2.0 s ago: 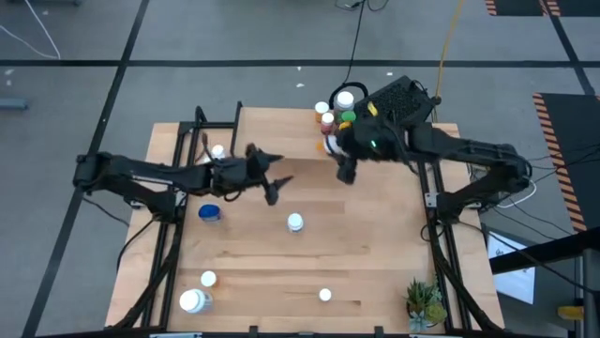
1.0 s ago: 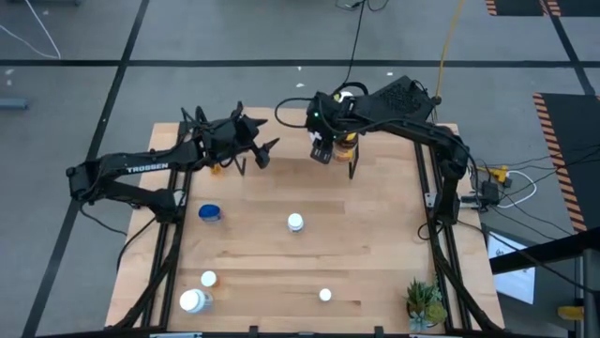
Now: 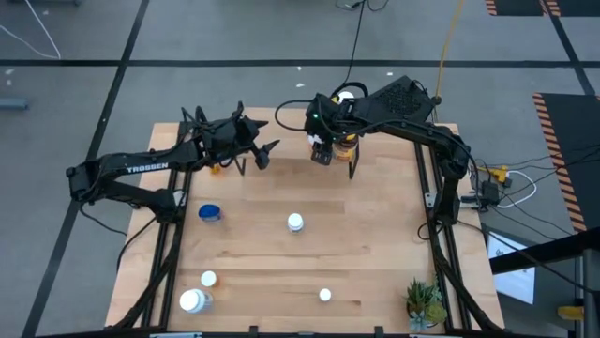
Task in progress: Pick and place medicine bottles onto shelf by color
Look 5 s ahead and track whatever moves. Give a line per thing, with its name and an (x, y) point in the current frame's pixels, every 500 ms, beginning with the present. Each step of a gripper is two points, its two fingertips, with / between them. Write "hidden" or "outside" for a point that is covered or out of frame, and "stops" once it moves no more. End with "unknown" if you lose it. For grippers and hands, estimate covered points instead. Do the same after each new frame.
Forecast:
bottle with green cap: hidden (347, 125) (347, 125) (347, 125) (347, 125) (347, 126) (340, 129) (332, 132) stops
robot's left gripper: (268, 123)/(279, 140) (282, 131)/(291, 149) (296, 133)/(304, 151) (309, 141)/(316, 159) (311, 143)/(317, 162) (311, 143)/(317, 162) (311, 142)/(317, 161) (304, 137)/(311, 156) (298, 136)/(306, 155) (302, 136)/(310, 155) (306, 130)/(318, 147)
robot's right gripper: (315, 147)/(320, 133) (311, 130)/(316, 115) (330, 95)/(330, 94) (326, 111)/(326, 111) (326, 116)/(326, 116) (324, 117)/(324, 117) (319, 116)/(319, 116) (322, 109)/(323, 106) (316, 117)/(318, 110) (343, 145)/(346, 135) (349, 153)/(354, 142)

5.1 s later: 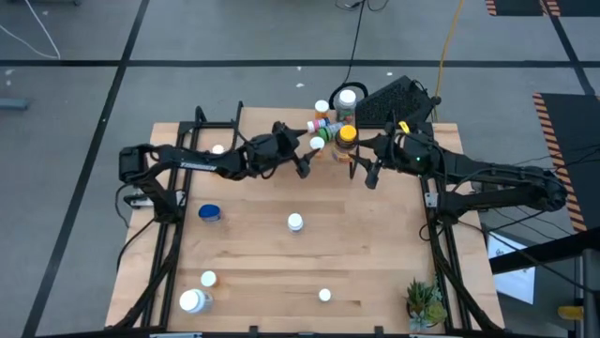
orange pill bottle with white cap: (317, 147) (314, 143) (304, 127) (296, 109) stops
robot's left gripper: (308, 131)/(320, 148) (311, 133)/(319, 144) (298, 114)/(306, 123) (294, 104)/(302, 112) (294, 104)/(303, 113) (292, 102)/(304, 118) (313, 119)/(319, 138) stops

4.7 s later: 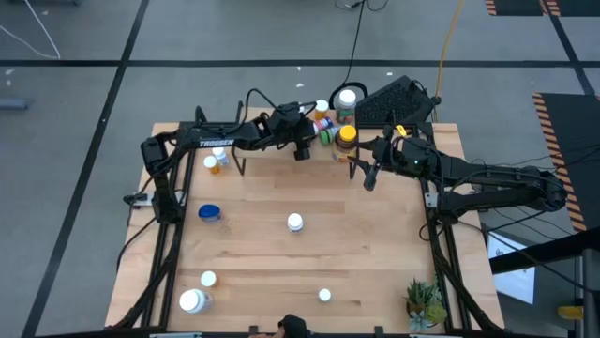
pink-labelled bottle with white cap: (322, 126) (322, 126) (319, 121) (315, 130) (310, 160) (309, 175) (308, 179) (313, 180) (320, 180) (326, 179) (327, 176)
robot's left gripper: (312, 122)/(315, 135) (312, 123)/(315, 135) (310, 120)/(314, 131) (301, 120)/(305, 132) (302, 161)/(301, 173) (300, 169)/(299, 182) (299, 172)/(298, 184) (302, 164)/(303, 182) (319, 158)/(321, 185) (325, 163)/(326, 188) (325, 169)/(326, 182)
robot's right gripper: (348, 155)/(352, 144) (348, 155)/(352, 144) (348, 155)/(352, 144) (346, 149)/(351, 136) (328, 177)/(331, 157) (310, 186)/(311, 167) (308, 183)/(308, 172) (307, 185)/(308, 174) (320, 184)/(321, 173) stops

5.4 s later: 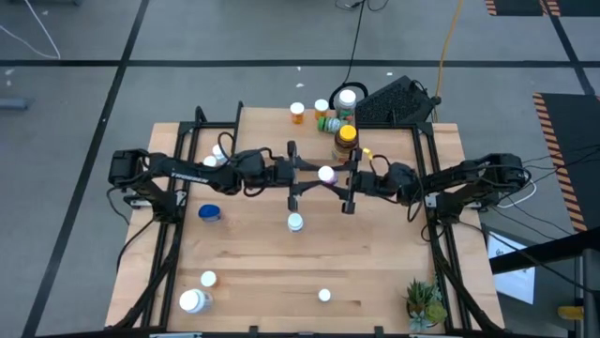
pink-labelled bottle with white cap: (328, 176) (312, 143) (302, 125) (301, 124) (300, 124) (300, 124) (300, 124) (300, 124) (300, 124) hidden (300, 124)
brown bottle with yellow cap: (345, 144) (345, 144) (345, 144) (345, 144) (345, 144) (345, 144) (345, 144) (338, 143) (312, 138) (299, 136) (302, 136)
robot's left gripper: (325, 169)/(325, 180) (308, 136)/(311, 145) (296, 118)/(301, 125) (296, 120)/(301, 126) (293, 124)/(298, 131) (288, 128)/(296, 142) (292, 135)/(298, 151) (280, 130)/(287, 145) (267, 122)/(276, 137) stops
robot's right gripper: (321, 183)/(323, 169) (322, 170)/(331, 151) (326, 170)/(335, 150) (326, 171)/(335, 150) (328, 170)/(337, 149) (336, 149)/(347, 128) (340, 139)/(351, 120) (338, 141)/(344, 129) (304, 132)/(308, 120) (297, 131)/(301, 118) (304, 127)/(310, 106)

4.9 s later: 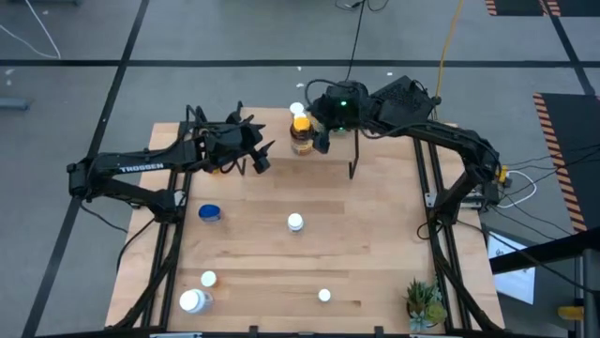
bottle with green cap: (332, 125) (332, 125) (332, 125) (334, 128) (337, 135) (340, 141) (346, 149) (343, 165) (337, 172) (336, 171) (333, 184)
robot's left gripper: (265, 126)/(274, 140) (264, 126)/(274, 140) (265, 125)/(274, 140) (264, 125)/(274, 139) (264, 125)/(274, 139) (265, 125)/(274, 139) (291, 142)/(296, 159) (318, 154)/(322, 171) (326, 161)/(328, 179) (326, 164)/(328, 177) (327, 169)/(327, 182)
robot's right gripper: (301, 130)/(306, 110) (328, 137)/(333, 118) (329, 135)/(332, 116) (328, 135)/(330, 116) (333, 137)/(335, 122) (331, 143)/(334, 128) (339, 153)/(343, 138) (334, 170)/(339, 156) (326, 176)/(332, 162) (325, 176)/(331, 162) (327, 182)/(334, 162)

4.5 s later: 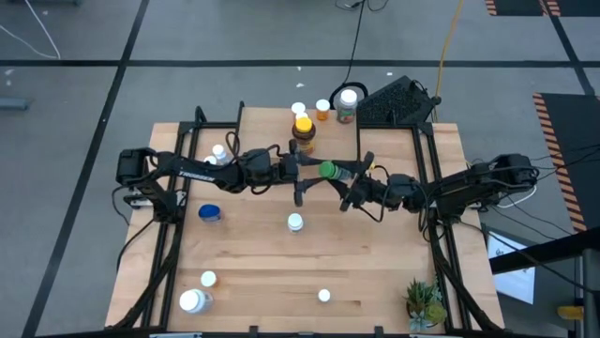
bottle with green cap: (336, 171) (333, 184) (331, 198) (330, 197) (332, 180) (336, 170) (334, 171) (333, 176) (321, 194) (320, 191) (321, 186)
robot's left gripper: (326, 164)/(328, 177) (327, 169)/(327, 182) (324, 187)/(319, 201) (323, 190)/(317, 203) (325, 170)/(322, 191) (327, 158)/(332, 181) (340, 163)/(345, 180) (340, 167)/(343, 181) (332, 191)/(328, 204) (331, 188)/(328, 201) (331, 181)/(330, 194)
robot's right gripper: (325, 176)/(331, 162) (327, 182)/(334, 162) (336, 203)/(332, 186) (332, 215)/(326, 200) (328, 189)/(330, 176) (332, 171)/(340, 159) (326, 176)/(334, 164) (327, 181)/(336, 166) (335, 189)/(337, 166) (317, 196)/(319, 174) (316, 192)/(318, 178)

